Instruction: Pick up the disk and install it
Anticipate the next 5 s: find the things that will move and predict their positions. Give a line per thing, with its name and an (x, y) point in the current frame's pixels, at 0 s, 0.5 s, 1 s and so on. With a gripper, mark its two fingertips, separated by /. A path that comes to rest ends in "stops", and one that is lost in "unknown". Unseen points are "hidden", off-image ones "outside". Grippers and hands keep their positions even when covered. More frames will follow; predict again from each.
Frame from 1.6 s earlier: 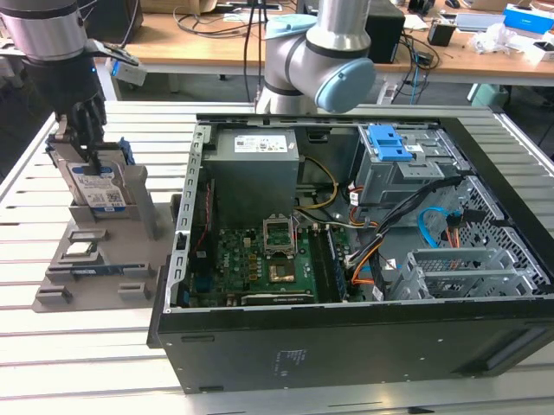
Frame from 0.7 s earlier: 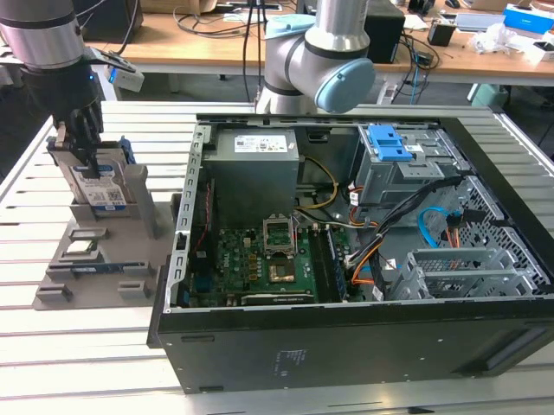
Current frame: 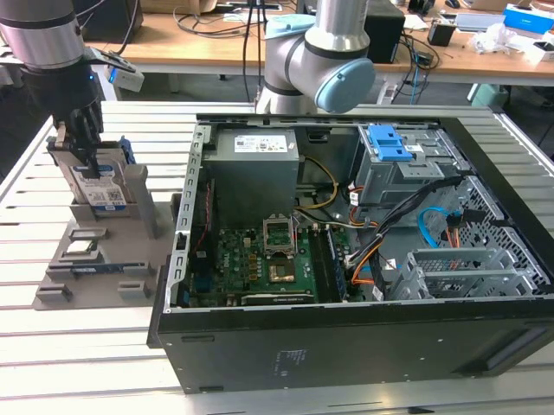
hard disk in blue caddy: (99, 181) (99, 181) (98, 180) (97, 176) (95, 172) (94, 169) (91, 162) (89, 157) (87, 152) (84, 146) (82, 139)
gripper: (98, 167)/(94, 178) (98, 167)/(94, 178) (98, 166)/(93, 177) (96, 162)/(92, 174) (95, 160)/(91, 171) (93, 155)/(89, 166) (91, 150)/(87, 161) (89, 143)/(84, 154) (87, 139)/(82, 149) (84, 132)/(79, 143) (82, 126)/(76, 137)

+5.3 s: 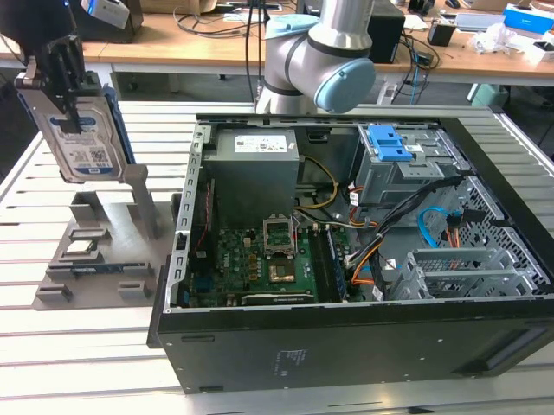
hard disk in blue caddy: (80, 136) (79, 133) (77, 129) (75, 123) (74, 118) (71, 111) (69, 104) (67, 98) (64, 91) (62, 84) (59, 77)
gripper: (80, 121)/(74, 132) (78, 117)/(73, 128) (77, 113)/(71, 123) (74, 107)/(68, 118) (73, 102)/(66, 112) (70, 96)/(64, 107) (67, 88)/(61, 99) (64, 79)/(57, 90) (62, 73)/(55, 83) (59, 65)/(51, 74) (56, 57)/(48, 66)

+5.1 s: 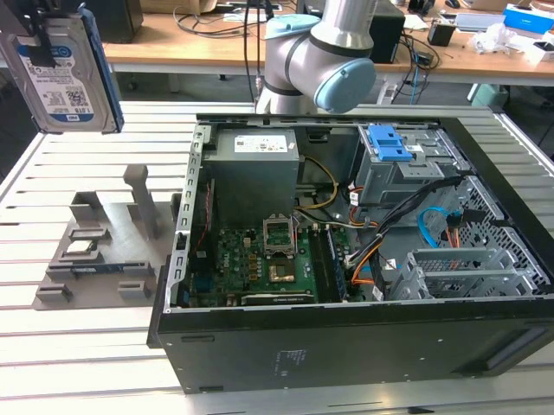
hard disk in blue caddy: (59, 75) (57, 69) (55, 62) (52, 54) (48, 45) (45, 36) (41, 27) (38, 18) (35, 10) (33, 4) (31, 2)
gripper: (55, 56)/(48, 65) (53, 50)/(45, 59) (50, 42)/(42, 51) (47, 33)/(38, 42) (44, 25)/(35, 33) (41, 17)/(32, 25) (37, 7)/(28, 15) outside outside outside outside

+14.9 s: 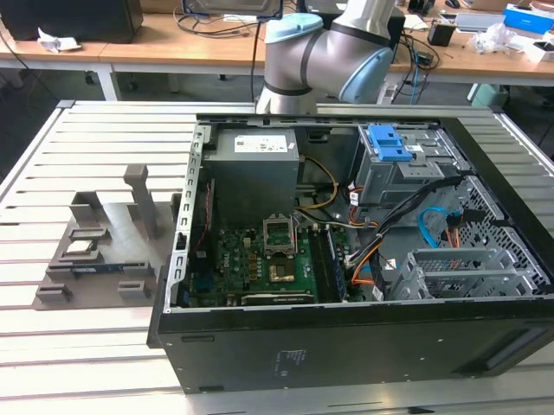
hard disk in blue caddy: (231, 0) (233, 0) (235, 0) (237, 0) (239, 0) (241, 0) (242, 0) (243, 0) (245, 1) (246, 3) (248, 4)

